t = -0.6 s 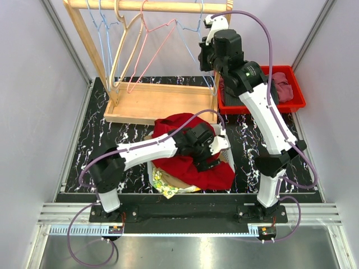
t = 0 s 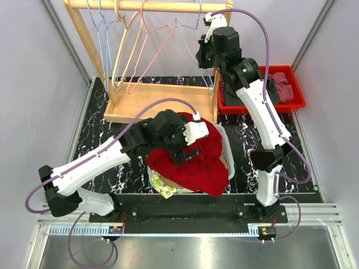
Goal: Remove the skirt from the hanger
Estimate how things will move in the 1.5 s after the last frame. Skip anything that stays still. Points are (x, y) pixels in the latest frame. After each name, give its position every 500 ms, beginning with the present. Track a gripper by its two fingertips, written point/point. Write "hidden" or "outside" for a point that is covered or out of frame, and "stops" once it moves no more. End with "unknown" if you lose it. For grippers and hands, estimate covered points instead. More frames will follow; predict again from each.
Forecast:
robot's left gripper: (183, 136)/(190, 157) (153, 98)/(169, 119) (100, 102)/(125, 115) (68, 81)/(99, 84)
robot's right gripper: (198, 56)/(198, 56) (191, 71)/(208, 69) (214, 92)/(236, 89) (226, 116)/(248, 114)

